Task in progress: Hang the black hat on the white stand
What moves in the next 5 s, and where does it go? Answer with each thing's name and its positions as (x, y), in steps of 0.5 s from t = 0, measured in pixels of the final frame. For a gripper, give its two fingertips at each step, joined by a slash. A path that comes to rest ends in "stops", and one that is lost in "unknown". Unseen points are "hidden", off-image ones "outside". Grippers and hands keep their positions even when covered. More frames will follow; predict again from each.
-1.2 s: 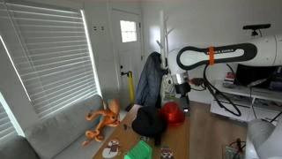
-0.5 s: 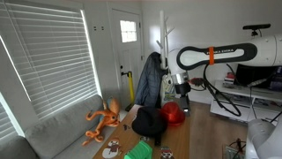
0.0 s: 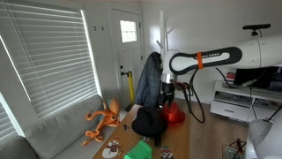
black hat: (149, 121) (149, 121) (149, 121) (149, 121) (150, 120) (152, 112) (152, 101) (151, 90) (150, 76) (150, 63) (150, 57)
gripper: (169, 108)/(162, 111) (159, 108)/(150, 111) (159, 107)/(150, 110) (158, 111)/(151, 114) (155, 111)/(153, 112) (154, 104)/(154, 104) (156, 95)/(156, 95) (155, 92)/(154, 92) (156, 69)/(156, 69) (156, 61)/(156, 61) (157, 55)/(156, 54)

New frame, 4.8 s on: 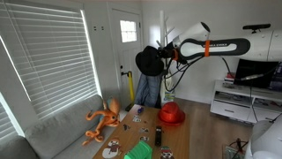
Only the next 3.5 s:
black hat: (150, 61) (150, 52) (154, 49) (158, 46) (161, 52) (159, 52) stops
gripper: (157, 58)/(156, 58) (157, 50)/(157, 49) (161, 45)/(161, 45) (164, 44)/(163, 43) (164, 48)/(162, 46) (165, 50)/(158, 45) (165, 53)/(156, 47) (166, 53)/(157, 48)

